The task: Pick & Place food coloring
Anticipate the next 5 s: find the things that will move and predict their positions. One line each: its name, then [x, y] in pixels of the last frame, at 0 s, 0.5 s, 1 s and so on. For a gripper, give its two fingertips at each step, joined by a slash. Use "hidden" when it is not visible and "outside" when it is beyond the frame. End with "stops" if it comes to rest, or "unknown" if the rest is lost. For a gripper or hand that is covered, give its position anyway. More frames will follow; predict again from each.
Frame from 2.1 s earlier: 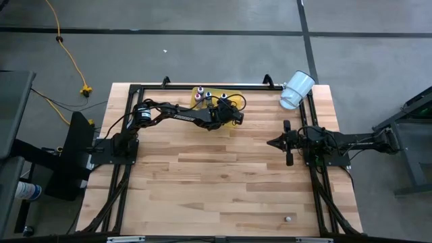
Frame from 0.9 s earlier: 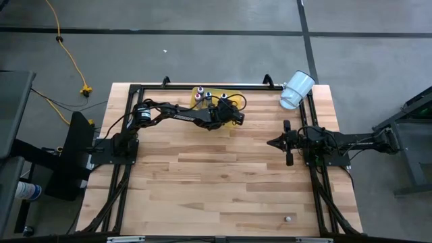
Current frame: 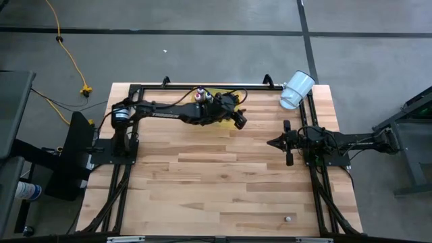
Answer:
robot's left gripper: [239, 102]/[245, 108] [240, 126]/[241, 134] [217, 131]/[216, 140] [192, 128]/[191, 136] [179, 127]/[178, 135] [177, 127]/[176, 135] [172, 133]/[171, 141] [173, 134]/[172, 142] stops

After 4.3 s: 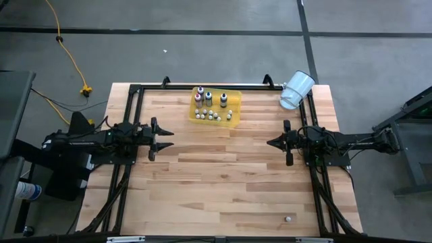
robot's right gripper: [267, 143]/[267, 143] [267, 143]/[267, 143] [267, 143]/[267, 143] [267, 143]/[267, 143] [274, 140]/[274, 140] [282, 171]/[282, 171] [291, 200]/[291, 200] [293, 220]/[293, 220] [289, 222]/[289, 222] [288, 229]/[288, 222] [288, 229]/[296, 221]

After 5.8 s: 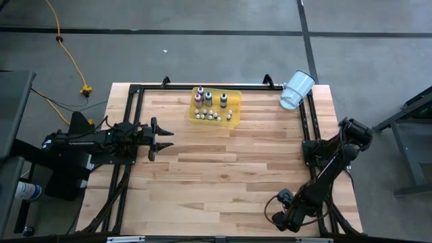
small white-capped food coloring bottle: hidden hidden hidden hidden hidden [250, 173] [240, 140] [228, 107] hidden hidden hidden
robot's right gripper: [285, 222]/[294, 215] [285, 222]/[291, 218] [289, 222]/[291, 221] [288, 223]/[289, 221] [280, 216]/[281, 215] [257, 182]/[258, 181] [243, 143]/[243, 141] [233, 109]/[234, 107] [237, 106]/[238, 104] stops

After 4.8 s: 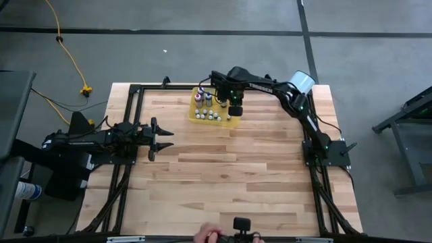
robot's right gripper: [238, 105]/[238, 103] [238, 109]/[238, 107] [236, 112]/[236, 109] [238, 110]/[238, 104] [233, 105]/[234, 99] [236, 120]/[236, 119] [247, 139]/[247, 139] [265, 144]/[265, 144] [272, 146]/[272, 146] [272, 143]/[272, 143] [271, 141]/[271, 141]

